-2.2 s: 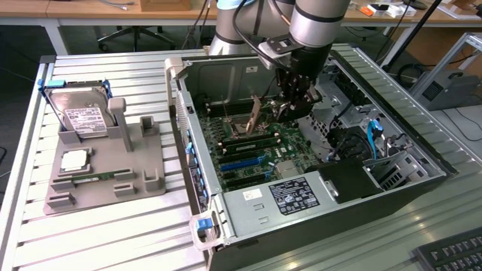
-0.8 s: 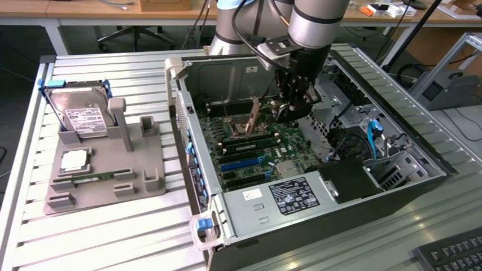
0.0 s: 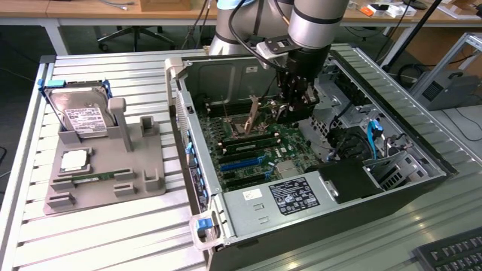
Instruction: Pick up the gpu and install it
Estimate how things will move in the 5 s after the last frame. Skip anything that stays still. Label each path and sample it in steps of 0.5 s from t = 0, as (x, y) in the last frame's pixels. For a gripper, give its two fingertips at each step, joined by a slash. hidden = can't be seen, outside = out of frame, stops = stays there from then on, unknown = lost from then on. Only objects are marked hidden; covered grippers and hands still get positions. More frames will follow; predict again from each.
graphics card with metal bracket: (277, 114) (277, 114) (276, 114) (275, 114) (274, 115) (273, 115) (272, 116) (270, 117) (268, 118) stops
black robot gripper: (290, 110)/(288, 105) (290, 110)/(287, 105) (289, 110)/(287, 105) (288, 110)/(285, 106) (286, 111)/(284, 107) (285, 112)/(283, 108) (284, 113)/(282, 109) (283, 114)/(280, 109) (281, 115)/(278, 111) stops

